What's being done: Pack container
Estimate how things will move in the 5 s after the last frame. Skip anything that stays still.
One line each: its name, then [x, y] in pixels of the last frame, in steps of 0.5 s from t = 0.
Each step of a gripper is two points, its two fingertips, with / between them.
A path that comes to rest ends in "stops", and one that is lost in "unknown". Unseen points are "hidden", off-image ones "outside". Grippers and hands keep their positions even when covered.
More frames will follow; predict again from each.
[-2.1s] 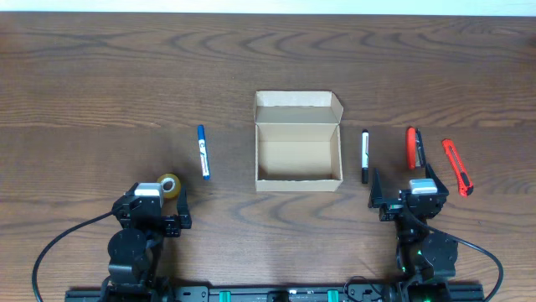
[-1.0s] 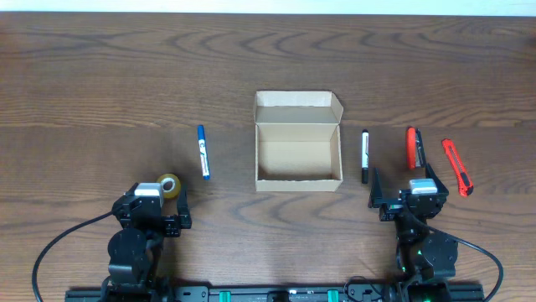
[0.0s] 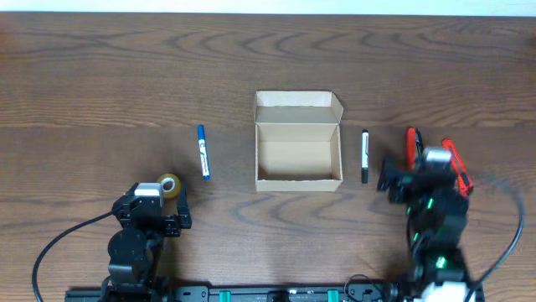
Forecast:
black-capped marker: [365, 156] [365, 156] [365, 156] [365, 156] [365, 156] [365, 156] [366, 156] [366, 156] [366, 156] [358, 147] hidden
robot's right gripper: [386, 152]/[430, 155] [377, 109]/[416, 111] [362, 152]/[400, 154] [360, 154]/[398, 157] [353, 162]/[389, 166] [354, 158]/[390, 162] [356, 156]/[392, 162] [359, 157]/[372, 159] [364, 156]/[364, 156] [363, 110]/[363, 110] [319, 146]/[319, 146]

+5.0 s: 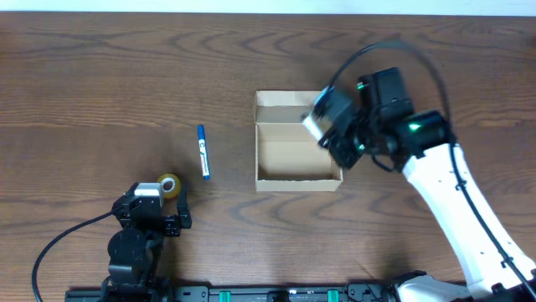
open cardboard box: [298, 142] [298, 142] [298, 142] [324, 135] [356, 127] [378, 127] [386, 139] [394, 152] stops
black-capped marker: hidden [305, 164] [303, 172] hidden hidden hidden hidden [382, 149] stops
robot's right gripper: [319, 146]/[319, 146] [305, 165]/[305, 165] [301, 169]/[301, 169] [303, 190]/[300, 166] [294, 168]/[304, 134] [317, 150]/[339, 121] [317, 148]/[339, 120] [329, 131]/[358, 111] [351, 115]/[384, 111] [367, 124]/[391, 127] [370, 148]/[372, 149]

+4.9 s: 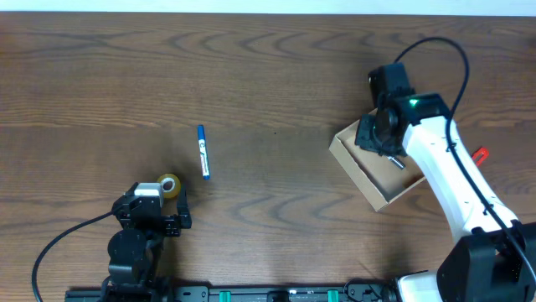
open cardboard box: [394, 152] [394, 152] [388, 154] [371, 161] [355, 168] [344, 173] [343, 169] [343, 169] [343, 169] [343, 169] [337, 164]
black-capped marker: [382, 149] hidden hidden hidden hidden [328, 193] [329, 184] [328, 183] stops
robot's right gripper: [369, 142]/[377, 144] [364, 149]/[364, 149] [337, 160]/[337, 160] [318, 172]/[318, 172] [304, 198]/[304, 198] [325, 162]/[325, 162] [347, 152]/[348, 152] [388, 174]/[388, 174] [403, 193]/[403, 193] [402, 207]/[402, 207] [386, 184]/[386, 184]

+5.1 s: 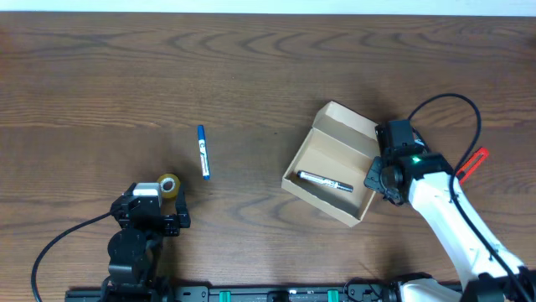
open cardboard box: [336, 164] [330, 158] [327, 155] [322, 152] [317, 149] [312, 149] [306, 149] stops
black-capped marker: [325, 181] [319, 178] [316, 177] [311, 175] [307, 173] [304, 173] [299, 172] stops
robot's right gripper: [385, 183]/[385, 183] [379, 169]/[379, 169] [372, 156]/[372, 156] [363, 147]/[363, 147] [358, 139]/[358, 139] [354, 137]/[355, 137] [375, 154]/[406, 156] [427, 121]/[462, 122] [413, 137]/[438, 131] [409, 144]/[440, 137] [400, 158]/[429, 152]

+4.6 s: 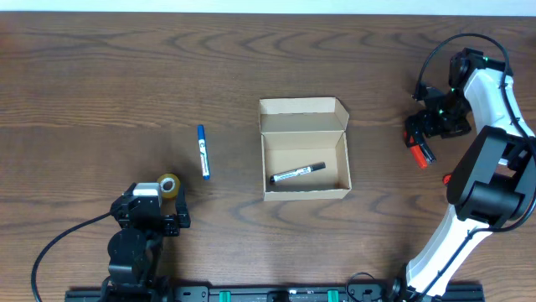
red and black stapler: [420, 148] [420, 148] [416, 148] [415, 147] [418, 146] [410, 141] [382, 105] [322, 140] [307, 159] [313, 164] [321, 170]
robot's right gripper: [409, 144]/[439, 138] [400, 158]/[429, 153] [393, 152]/[418, 145] [402, 153]/[429, 145] [419, 152]/[423, 151] [413, 148]/[414, 148] [382, 106]/[382, 106] [321, 152]/[321, 151] [313, 159]/[313, 158] [315, 168]/[315, 167] [318, 174]/[317, 166]

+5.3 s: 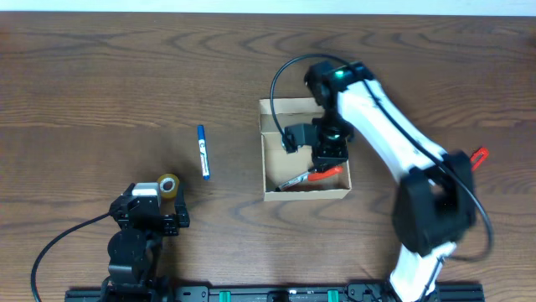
black-capped marker: [301, 178] [291, 170] stops
robot's right gripper: [320, 169]/[319, 158] [317, 158]/[316, 142] [365, 104]/[383, 95] [459, 91]/[504, 114] [501, 111]/outside [472, 143]/[504, 176] [466, 151]/[493, 184] [457, 160]/[481, 191] [458, 158]/[480, 185] [464, 166]/[476, 180] [468, 170]/[468, 170]

